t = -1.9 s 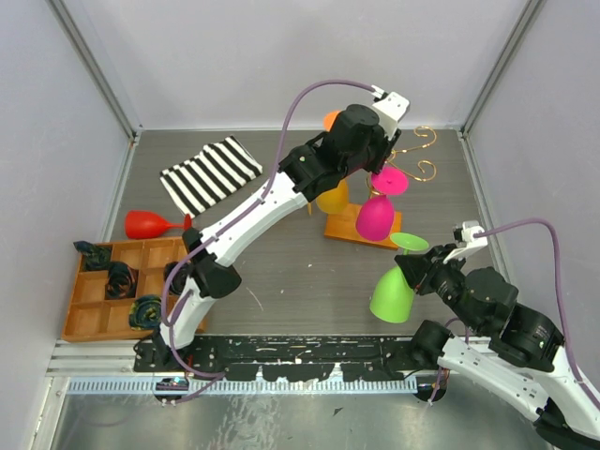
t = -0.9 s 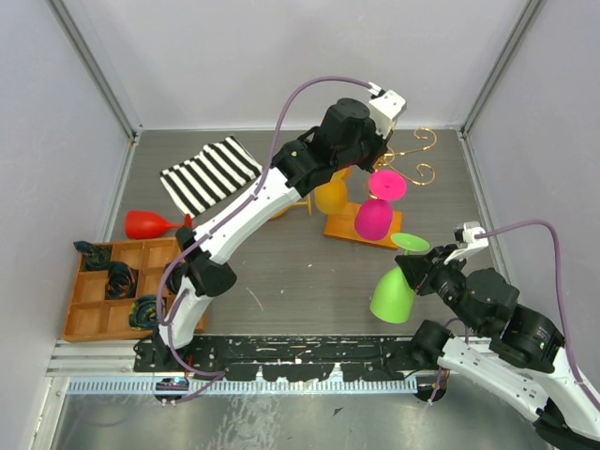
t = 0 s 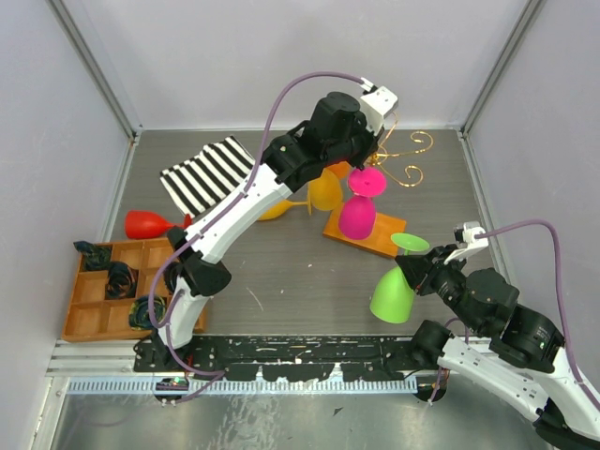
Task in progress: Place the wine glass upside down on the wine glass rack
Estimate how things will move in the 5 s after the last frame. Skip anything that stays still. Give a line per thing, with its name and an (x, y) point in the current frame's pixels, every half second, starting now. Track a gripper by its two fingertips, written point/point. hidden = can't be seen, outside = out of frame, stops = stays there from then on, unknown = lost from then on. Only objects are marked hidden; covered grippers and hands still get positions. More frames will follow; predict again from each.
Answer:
gold wire rack with wooden base: (370, 192) (375, 196) (377, 193) (378, 192) (378, 192) (378, 193) (378, 195) (376, 196) (373, 197) (368, 195) (358, 198)
pink wine glass: (362, 203) (368, 211) (375, 208) (378, 207) (380, 214) (379, 212) (377, 214) (372, 216) (369, 217) (362, 214) (350, 218)
orange wine glass: (337, 145) (343, 146) (344, 146) (344, 145) (344, 145) (344, 146) (344, 147) (342, 148) (339, 148) (333, 143) (321, 144)
yellow wine glass: (323, 178) (330, 180) (333, 179) (335, 179) (336, 179) (335, 180) (334, 181) (331, 182) (328, 183) (321, 179) (308, 182)
robot's left gripper: (374, 145)/(374, 145) (381, 152)/(381, 152) (385, 148)/(385, 148) (385, 147)/(388, 148) (386, 149)/(389, 150) (388, 149)/(388, 149) (386, 152)/(386, 152) (386, 154)/(386, 154) (381, 154)/(381, 154) (376, 151)/(376, 151) (365, 147)/(365, 147)

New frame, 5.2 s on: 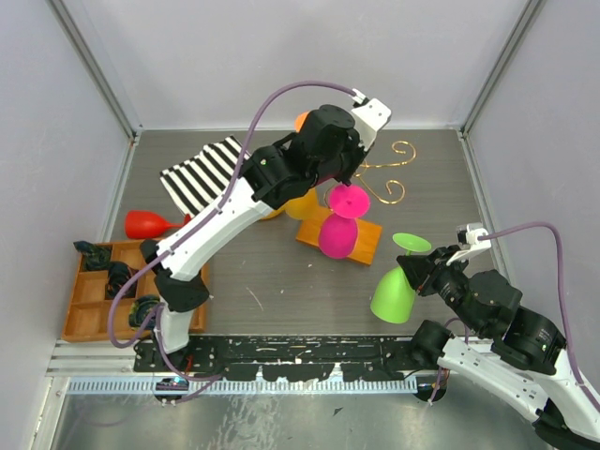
green wine glass: (397, 282) (397, 282) (395, 281) (386, 268) (372, 248) (358, 231) (356, 219) (353, 215) (345, 218) (337, 221) (330, 225)
gold wire rack with wooden base: (352, 202) (341, 213) (327, 213) (318, 213) (315, 213) (314, 213) (314, 213) (314, 213) (315, 215) stops
pink wine glass: (343, 221) (335, 230) (317, 234) (308, 235) (304, 236) (304, 235) (303, 235) (300, 236) (292, 235) (285, 234) (281, 232)
orange wine glass: (314, 147) (307, 157) (289, 164) (280, 168) (279, 169) (279, 168) (278, 168) (279, 167) (283, 165) (288, 163) (294, 163)
yellow wine glass: (301, 186) (295, 197) (278, 201) (268, 204) (266, 204) (265, 204) (265, 204) (264, 203) (263, 199) (262, 195) (259, 190)
robot's left gripper: (358, 156)/(358, 156) (349, 169)/(349, 169) (329, 174)/(329, 174) (316, 176)/(316, 176) (317, 176)/(317, 176) (318, 176)/(318, 176) (317, 176)/(317, 176) (316, 177)/(316, 177) stops
robot's right gripper: (400, 256)/(403, 256) (400, 256)/(403, 256) (398, 256)/(402, 255) (391, 247)/(394, 246) (370, 232)/(373, 231) (354, 218)/(357, 216) (350, 211)/(354, 208) (347, 206)/(351, 204) (338, 210)/(341, 207) (330, 215)/(332, 212) (321, 220)/(323, 217)

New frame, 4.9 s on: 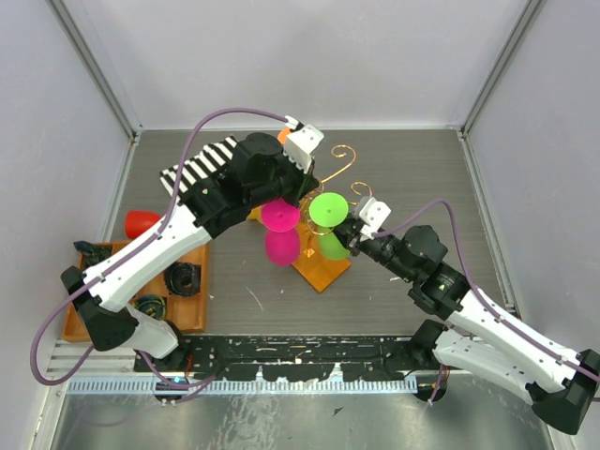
green wine glass: (330, 225) (328, 228) (325, 239) (329, 241) (331, 238) (331, 233) (332, 230) (336, 231) stops
pink wine glass: (281, 232) (281, 232) (283, 234) (287, 234) (288, 234) (288, 232) (290, 232) (293, 234) stops
robot's left gripper: (316, 181)/(316, 181) (316, 182)/(316, 182) (320, 182)/(320, 182) (320, 182)/(320, 182) (321, 180)/(321, 180) (322, 180)/(322, 180) (320, 178)/(320, 178) (323, 179)/(323, 179) (322, 179)/(322, 179) (317, 165)/(326, 172) (280, 139)/(297, 147)
robot's right gripper: (322, 219)/(324, 216) (320, 223)/(322, 219) (317, 239)/(319, 235) (321, 237)/(323, 233) (325, 233)/(327, 230) (332, 226)/(335, 223) (327, 216)/(330, 214) (332, 229)/(343, 218) (342, 243)/(358, 228) (357, 255)/(374, 237) (363, 251)/(386, 236)

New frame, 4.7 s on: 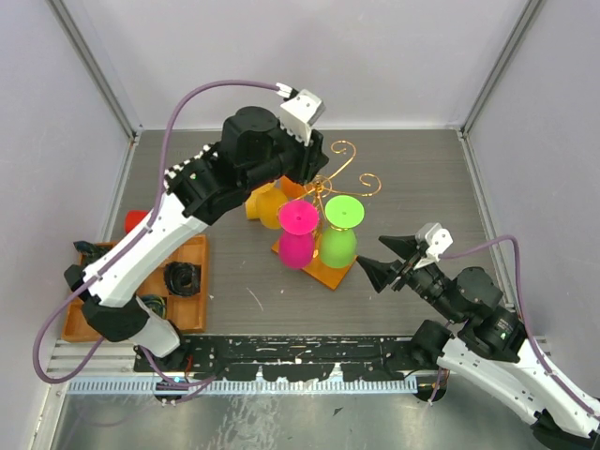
yellow wine glass: (273, 204) (273, 204) (273, 204) (273, 204) (273, 204) (273, 204) (272, 203) (271, 201) (266, 198) (228, 186) (185, 153)
robot's left gripper: (316, 149)/(327, 157) (206, 135)/(226, 138) (191, 189)/(207, 181) (221, 200)/(232, 194) (243, 199)/(255, 195) (238, 197)/(249, 192) (247, 201)/(253, 197) (250, 196)/(251, 196) (245, 190)/(245, 190) (217, 180)/(217, 180) (176, 153)/(176, 153)
robot's right gripper: (358, 256)/(379, 237) (365, 246)/(390, 237) (365, 245)/(389, 239) (364, 245)/(388, 242) (362, 247)/(386, 245) (361, 250)/(385, 248) (360, 251)/(384, 249) (359, 251)/(383, 250) (359, 251)/(382, 250) (390, 242)/(415, 246) (416, 230)/(441, 234)

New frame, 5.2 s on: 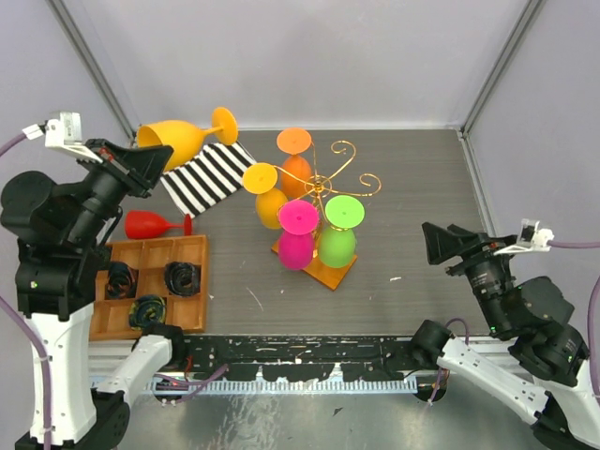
yellow wine glass: (184, 141) (209, 130) (306, 164) (332, 176) (349, 184) (351, 202) (349, 247) (347, 288) (339, 304) (332, 320) (333, 324)
robot's left gripper: (170, 145)/(170, 145) (189, 134)/(189, 134) (293, 169)/(293, 169) (329, 186)/(329, 186) (339, 202)/(339, 202) (325, 197)/(338, 215) (222, 184)/(242, 217) (262, 213)/(280, 261) (309, 253)/(309, 278) (326, 268)/(324, 286) (330, 281)/(330, 281)
robot's right gripper: (425, 222)/(449, 224) (376, 202)/(399, 196) (372, 193)/(393, 187) (386, 188)/(403, 187) (389, 189)/(395, 189) (396, 188)/(396, 188) (414, 197)/(414, 197) (381, 250)/(381, 249) (343, 274)/(343, 274) (339, 279)/(339, 279) (339, 284)/(339, 277)

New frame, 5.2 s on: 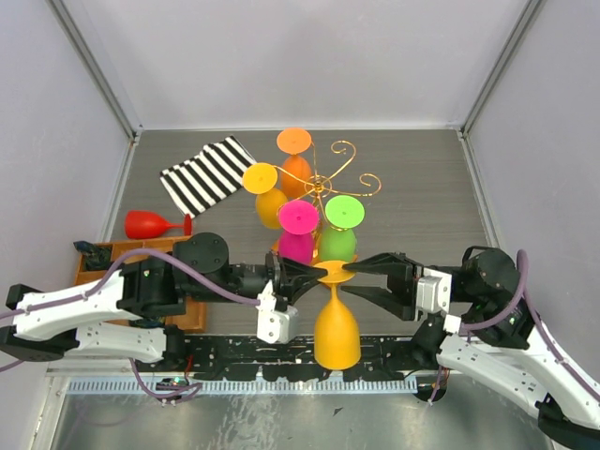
yellow wine glass: (337, 322) (324, 303) (318, 298) (324, 296) (335, 292) (341, 291) (344, 287) (347, 284) (350, 281) (352, 282) (363, 278)
robot's left gripper: (327, 274)/(327, 274) (310, 258)/(310, 258) (304, 258)/(304, 258) (307, 258)/(307, 258) (326, 253)/(326, 253) (335, 256)/(335, 256) (337, 253)/(337, 253) (338, 248)/(338, 248) (340, 249)/(340, 249) (341, 236)/(341, 252) (331, 212)/(340, 249)
robot's right gripper: (341, 286)/(342, 266) (367, 249)/(382, 230) (362, 258)/(395, 256) (369, 274)/(394, 271) (368, 264)/(385, 252) (347, 270)/(354, 253) (340, 271)/(342, 256) (338, 270)/(339, 255) (337, 263)/(338, 257) (338, 260)/(339, 257) (365, 247)/(366, 245)

